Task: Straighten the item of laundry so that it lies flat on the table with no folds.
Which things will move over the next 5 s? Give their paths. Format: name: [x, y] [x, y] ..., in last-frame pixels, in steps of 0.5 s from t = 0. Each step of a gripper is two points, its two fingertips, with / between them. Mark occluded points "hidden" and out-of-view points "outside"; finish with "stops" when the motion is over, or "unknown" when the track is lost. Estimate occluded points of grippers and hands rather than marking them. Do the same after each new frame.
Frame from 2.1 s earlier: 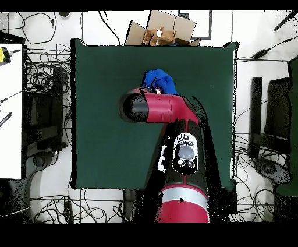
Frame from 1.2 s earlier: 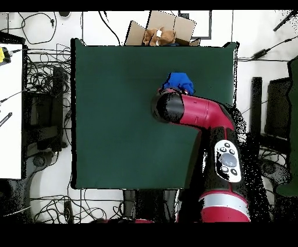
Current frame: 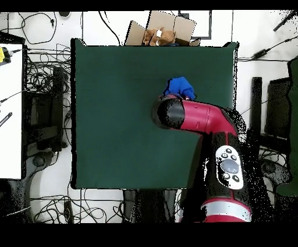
blue shirt: [177, 95] [174, 97] [167, 100] [167, 102] [168, 98] [168, 94] [155, 85] [132, 74] [122, 73] [139, 76] [171, 84]
gripper: [177, 99]/[177, 99] [169, 102]/[169, 102] [153, 101]/[153, 101] [155, 100]/[155, 100] [158, 91]/[158, 91] [163, 85]/[163, 85] [138, 75]/[138, 75] [106, 70]/[106, 70] [98, 69]/[98, 69] [124, 74]/[124, 74] [181, 88]/[181, 88]

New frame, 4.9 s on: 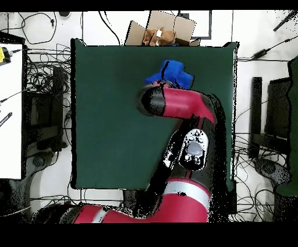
blue shirt: [170, 82] [184, 98] [181, 97] [173, 97] [155, 98] [149, 97] [149, 97] [145, 97] [142, 97] stops
gripper: [179, 87]/[179, 87] [195, 104]/[195, 104] [185, 102]/[185, 102] [165, 101]/[165, 101] [142, 101]/[142, 101] [139, 100]/[139, 100] [138, 100]/[138, 100] [126, 98]/[129, 98] [116, 89]/[126, 89] [106, 75]/[115, 76] [113, 64]/[122, 65]

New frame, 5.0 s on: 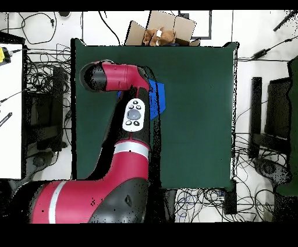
gripper: [112, 65]/[121, 66] [123, 63]/[132, 64] [125, 63]/[134, 64] [124, 60]/[134, 61] [121, 62]/[131, 63] [128, 67]/[138, 69] [136, 72]/[146, 75] [138, 72]/[147, 75] [135, 75]/[144, 77] stops

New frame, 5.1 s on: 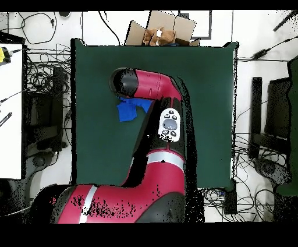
gripper: [134, 76]/[143, 78] [136, 74]/[145, 76] [137, 75]/[146, 78] [137, 77]/[146, 79] [137, 80]/[147, 83] [137, 83]/[146, 85] [137, 85]/[146, 88] [137, 86]/[146, 88] [137, 86]/[146, 89] [134, 90]/[142, 92] [133, 93]/[142, 95]

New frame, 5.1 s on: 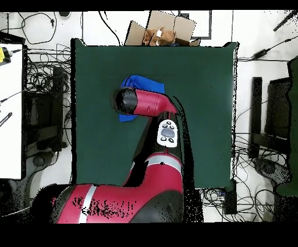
blue shirt: [142, 97] [142, 97] [142, 97] [142, 97] [142, 97] [141, 97] [141, 96] [139, 93] [133, 74] [130, 66] [131, 64]
gripper: [133, 94]/[142, 96] [133, 94]/[142, 96] [133, 94]/[142, 96] [134, 94]/[142, 96] [138, 94]/[138, 94] [138, 94]/[138, 94] [139, 88]/[139, 88] [140, 74]/[140, 74] [141, 50]/[141, 50] [136, 37]/[136, 37] [139, 35]/[139, 35]

